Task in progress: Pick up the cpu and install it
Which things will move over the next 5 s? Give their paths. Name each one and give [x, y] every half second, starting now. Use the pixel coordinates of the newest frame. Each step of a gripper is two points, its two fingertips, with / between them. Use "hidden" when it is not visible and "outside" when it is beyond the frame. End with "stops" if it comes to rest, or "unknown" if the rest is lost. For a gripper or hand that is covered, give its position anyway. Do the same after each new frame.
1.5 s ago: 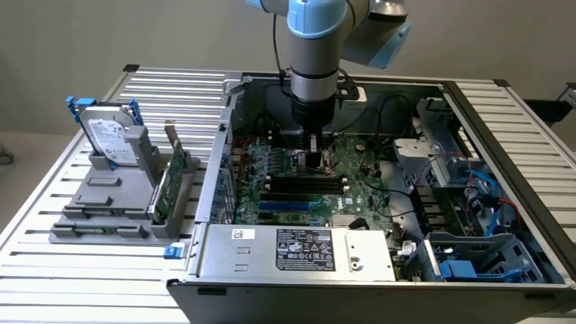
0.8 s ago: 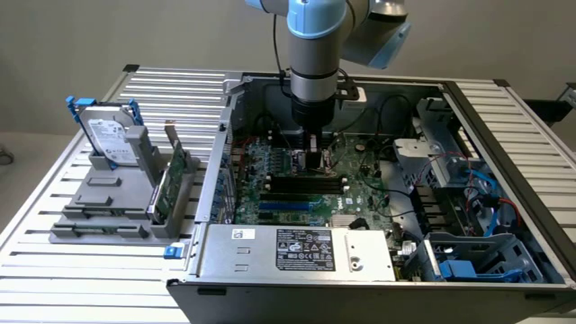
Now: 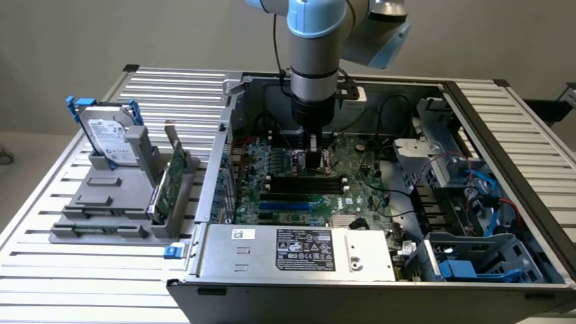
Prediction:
gripper: [311, 171]/[310, 153] [312, 169]/[311, 151] [312, 166]/[311, 148] [313, 160]/[312, 141] [315, 153]/[314, 137] [319, 146]/[318, 139] [327, 140]/[327, 140] [337, 139]/[337, 139] [347, 138]/[347, 138] [358, 138]/[358, 138] [362, 140]/[362, 139]

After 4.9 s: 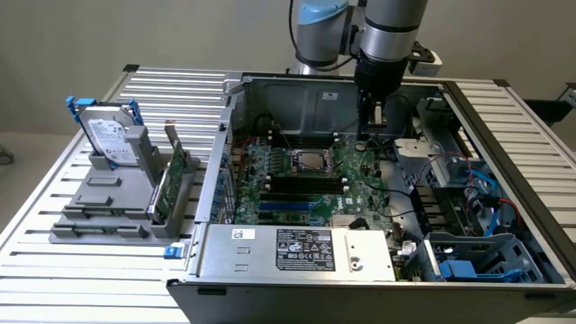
thin metal socket lever: [340, 136] [340, 136] [340, 136] [340, 136] [338, 135] [334, 134] [329, 134] [324, 135] [320, 136] [314, 138] [311, 142]
gripper: [362, 139]/[362, 139] [361, 142]/[361, 142] [360, 145]/[360, 145] [357, 145]/[357, 145] [351, 145]/[351, 145] [346, 143]/[346, 143] [338, 143]/[338, 143] [329, 143]/[329, 142] [319, 142]/[319, 142] [309, 143]/[309, 143] [301, 146]/[301, 146]

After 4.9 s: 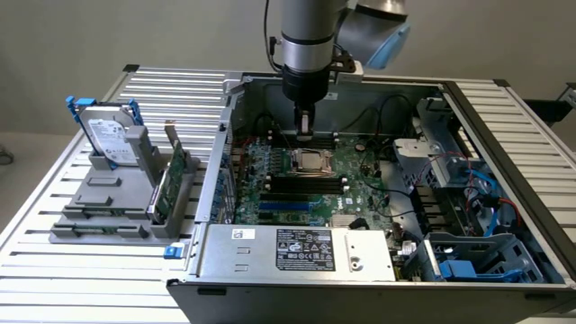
gripper: [303, 146]/[303, 145] [297, 149]/[297, 149] [295, 152]/[295, 152] [295, 155]/[295, 155] stops

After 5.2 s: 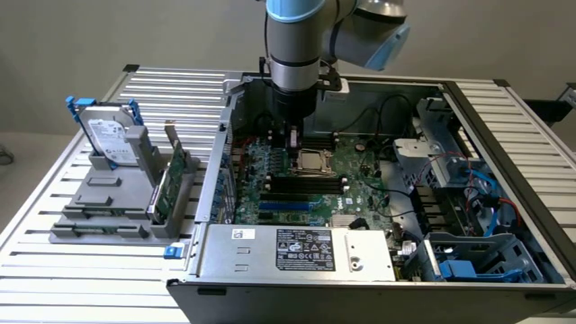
gripper: [293, 156]/[293, 156] [293, 159]/[293, 158] [293, 160]/[293, 160] [293, 161]/[293, 161] [292, 161]/[292, 161] [291, 157]/[291, 157] [289, 155]/[289, 155] [285, 153]/[285, 153] [281, 152]/[281, 151] stops

